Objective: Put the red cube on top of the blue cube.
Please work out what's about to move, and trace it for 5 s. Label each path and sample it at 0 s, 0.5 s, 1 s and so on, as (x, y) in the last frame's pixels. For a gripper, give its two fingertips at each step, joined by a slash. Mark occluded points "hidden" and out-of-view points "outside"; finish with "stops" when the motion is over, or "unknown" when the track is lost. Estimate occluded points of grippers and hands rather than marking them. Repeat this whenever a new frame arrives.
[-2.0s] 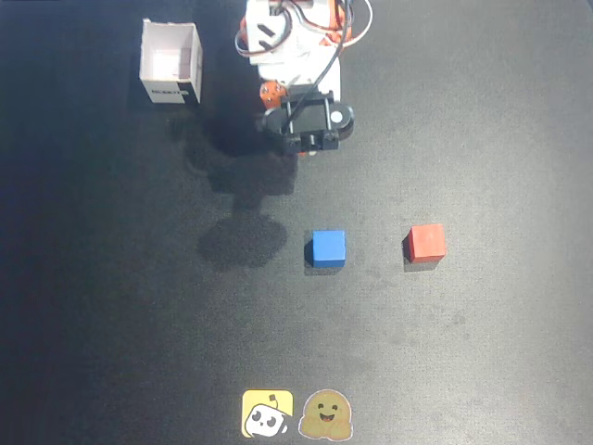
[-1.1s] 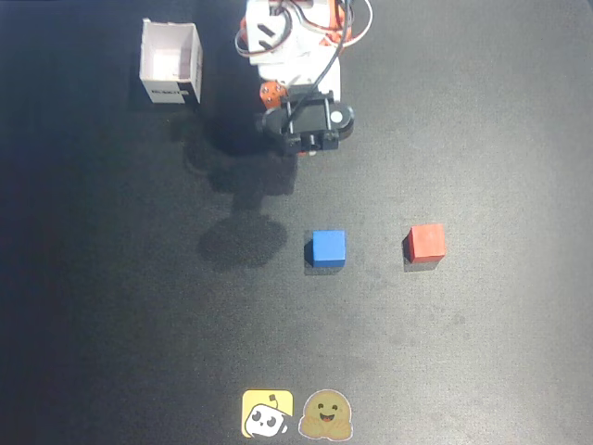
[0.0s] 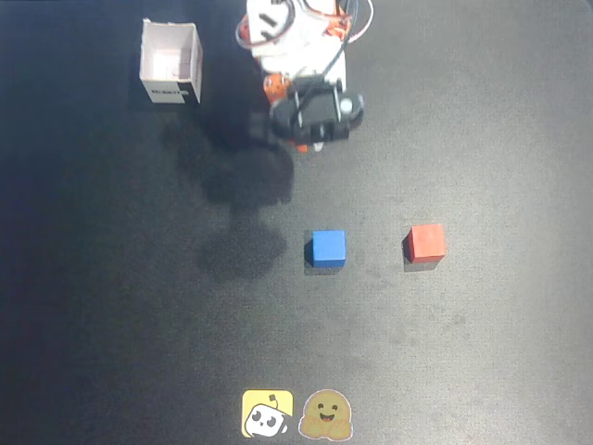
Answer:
red cube: (426, 243) (426, 243) (426, 243) (426, 243) (426, 243) (426, 243) (424, 242) (420, 237) (414, 230) (402, 221) (363, 206)
gripper: (311, 150)/(308, 151) (356, 172)/(349, 174) (412, 205)/(397, 211) (433, 217)/(405, 228) (449, 227)/(410, 242) (448, 241)/(409, 253) (442, 244)/(404, 253) (442, 242)/(414, 247) (442, 240)/(419, 244) (423, 223)/(399, 227) (389, 207)/(364, 210)

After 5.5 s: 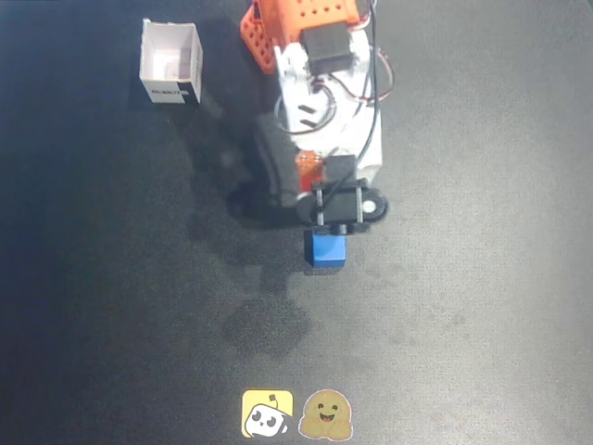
red cube: (323, 192) (319, 205) (323, 224) (325, 234) stops
gripper: (349, 205)/(324, 205) (345, 220)/(320, 220) (346, 236)/(321, 235) (345, 240)/(321, 240) (344, 239)/(319, 239) (344, 238)/(301, 238) (342, 217)/(298, 218) (327, 173)/(309, 175) (310, 142)/(310, 142) (302, 152)/(302, 152) (302, 153)/(302, 153)

